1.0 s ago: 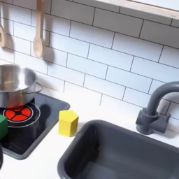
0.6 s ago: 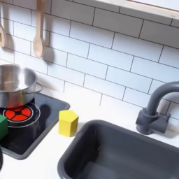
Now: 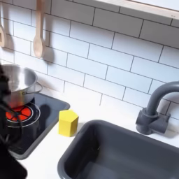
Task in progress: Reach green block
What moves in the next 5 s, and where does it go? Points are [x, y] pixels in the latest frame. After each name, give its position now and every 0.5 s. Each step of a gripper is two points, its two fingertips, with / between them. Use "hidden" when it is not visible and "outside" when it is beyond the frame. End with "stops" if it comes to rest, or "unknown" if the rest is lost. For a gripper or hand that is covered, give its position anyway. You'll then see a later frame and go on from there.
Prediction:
gripper: outside outside outside outside outside outside outside outside outside/[2, 119] outside/[4, 123] outside/[4, 130]

